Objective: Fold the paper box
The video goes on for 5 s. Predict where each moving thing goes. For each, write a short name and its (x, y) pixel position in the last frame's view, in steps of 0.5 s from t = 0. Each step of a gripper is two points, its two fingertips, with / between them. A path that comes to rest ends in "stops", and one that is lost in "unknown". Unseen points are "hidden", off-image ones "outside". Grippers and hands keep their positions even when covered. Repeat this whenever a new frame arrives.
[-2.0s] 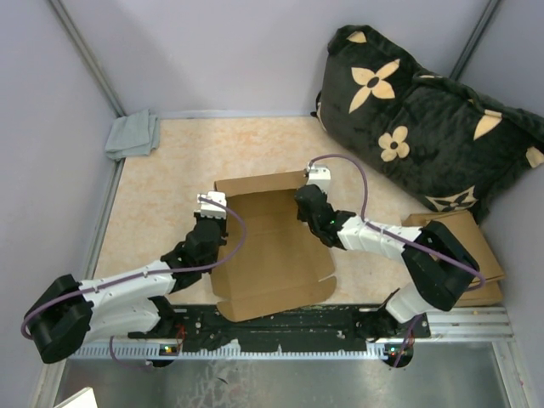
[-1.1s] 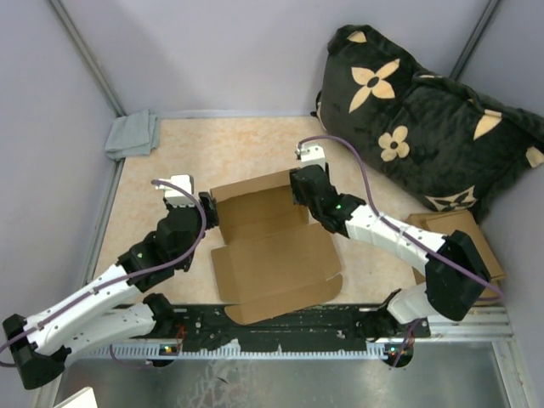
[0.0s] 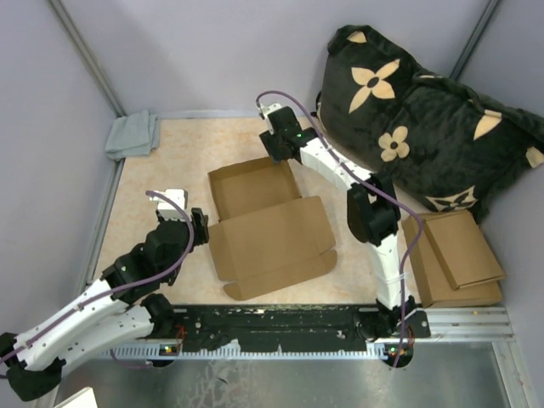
brown cardboard box: (269, 229) (271, 228) (268, 231) (267, 233) (267, 233) (267, 233) (267, 233) (263, 212) (261, 185) (267, 185) (267, 185)
robot's left gripper: (187, 215)/(206, 216) (194, 219)/(212, 220) (194, 219)/(211, 219) (192, 219)/(209, 219) (192, 220)/(209, 220) (192, 219)/(209, 219) (191, 219)/(208, 219) (192, 219)/(209, 219) (191, 219)/(208, 219) (190, 219)/(207, 218) (198, 204)/(221, 201)
robot's right gripper: (277, 156)/(293, 148) (292, 177)/(296, 176) (299, 206)/(313, 213) (318, 210)/(343, 205) (288, 161)/(312, 147) (270, 178)/(284, 162) (266, 175)/(280, 160) (285, 164)/(289, 162) (265, 234)/(285, 229) (295, 190)/(320, 188) (290, 197)/(313, 200)

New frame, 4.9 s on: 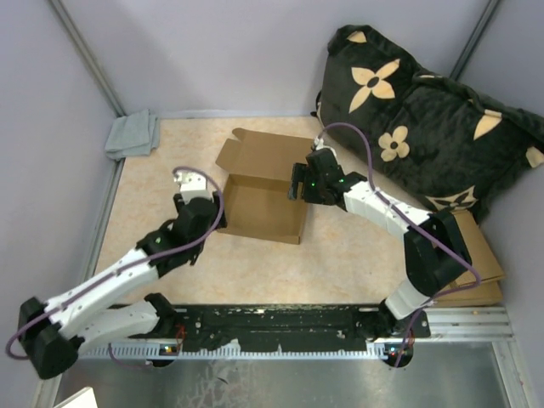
brown cardboard box: (267, 185) (267, 185) (269, 206) (264, 214) (263, 214) (263, 214) (261, 214) (257, 206) (257, 195) stops
robot's left gripper: (197, 207)/(220, 205) (188, 186)/(208, 178) (197, 190)/(214, 183) (198, 199)/(213, 193) (197, 206)/(213, 199) (204, 192)/(214, 187) (214, 185)/(214, 185) (208, 177)/(208, 177) (207, 168)/(207, 168) stops
robot's right gripper: (290, 195)/(313, 198) (301, 215)/(308, 215) (313, 226)/(316, 225) (310, 231)/(313, 231) (308, 233)/(310, 233) (308, 233)/(310, 233) (304, 236)/(316, 235) (318, 179)/(334, 178) (312, 181)/(326, 178) (308, 168)/(321, 164) (303, 166)/(304, 166)

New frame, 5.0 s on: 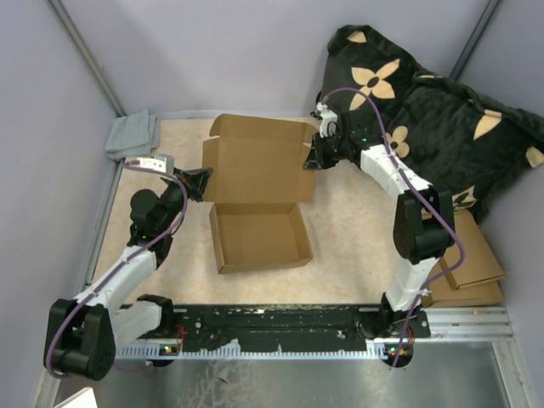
brown cardboard box: (258, 191) (269, 194) (275, 199) (276, 199) (275, 200) (274, 202) (270, 199) (266, 201) (264, 213) (263, 210) (266, 220)
robot's left gripper: (211, 168)/(211, 168) (190, 151)/(203, 153) (196, 158)/(209, 160) (207, 164)/(217, 167) (220, 169)/(220, 169) (226, 176)/(226, 176) (225, 173)/(225, 173) (222, 182)/(222, 182) (217, 199)/(217, 199) (218, 203)/(218, 203) (217, 212)/(218, 212)
robot's right gripper: (303, 167)/(304, 167) (317, 171)/(317, 171) (327, 177)/(328, 176) (327, 175)/(327, 175) (325, 177)/(326, 177) (318, 181)/(319, 181) (314, 167)/(315, 167) (309, 182)/(310, 182) (311, 190)/(312, 190) (300, 179)/(301, 178) (309, 210)/(326, 206)

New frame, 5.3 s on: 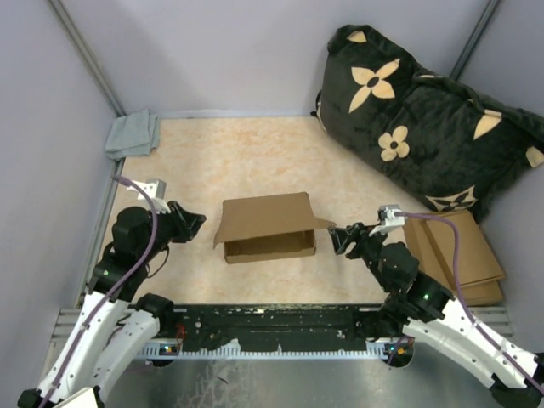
brown cardboard box: (268, 227) (269, 233) (269, 233) (273, 224) (277, 203) (277, 196) stops
robot's left gripper: (200, 217)/(205, 217) (206, 223)/(214, 220) (217, 237)/(225, 234) (225, 226)/(234, 223) (232, 192)/(242, 189) (215, 207)/(234, 203) (224, 219)/(241, 216) (230, 222)/(245, 220) (228, 227)/(244, 225) (232, 229)/(246, 228) (235, 228)/(248, 227)
robot's right gripper: (330, 227)/(346, 226) (310, 218)/(336, 218) (299, 221)/(322, 221) (292, 219)/(314, 219) (297, 184)/(320, 186) (307, 194)/(334, 197) (301, 213)/(328, 214) (297, 223)/(324, 222) (299, 224)/(325, 222) (297, 224)/(320, 222) (297, 225)/(320, 224)

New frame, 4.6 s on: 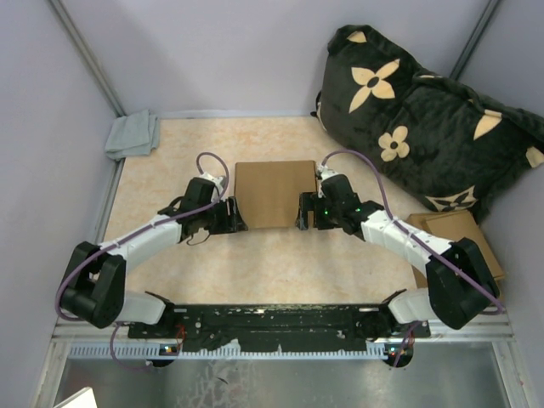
robot's left gripper: (233, 229)/(247, 228) (235, 228)/(248, 226) (234, 229)/(247, 227) (233, 229)/(246, 228) (233, 229)/(246, 228) (233, 229)/(245, 228) (231, 230)/(244, 229) (232, 231)/(244, 230) (235, 225)/(235, 225) (246, 235)/(246, 235) (254, 227)/(254, 227)
robot's right gripper: (296, 223)/(320, 221) (298, 227)/(320, 225) (299, 227)/(321, 226) (298, 228)/(320, 226) (297, 228)/(318, 227) (297, 227)/(317, 225) (299, 227)/(319, 225) (300, 228)/(319, 226) (302, 199)/(307, 199) (269, 155)/(269, 155) (268, 168)/(269, 168)

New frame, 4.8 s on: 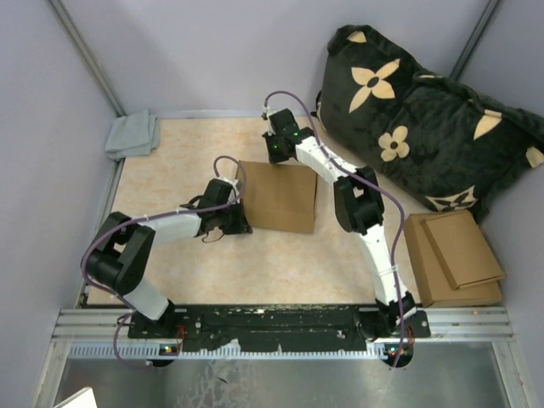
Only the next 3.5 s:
robot's left gripper: (251, 230)/(251, 230) (256, 225)/(256, 225) (250, 232)/(250, 232) (262, 227)/(262, 227) (263, 164)/(268, 163) (277, 184)/(278, 184) (267, 197)/(271, 197) (242, 186)/(268, 185)
robot's right gripper: (269, 163)/(270, 162) (268, 172)/(269, 171) (262, 180)/(264, 179) (275, 176)/(284, 174) (303, 238)/(308, 237) (303, 231)/(308, 231) (304, 225)/(310, 225) (302, 210)/(330, 207)

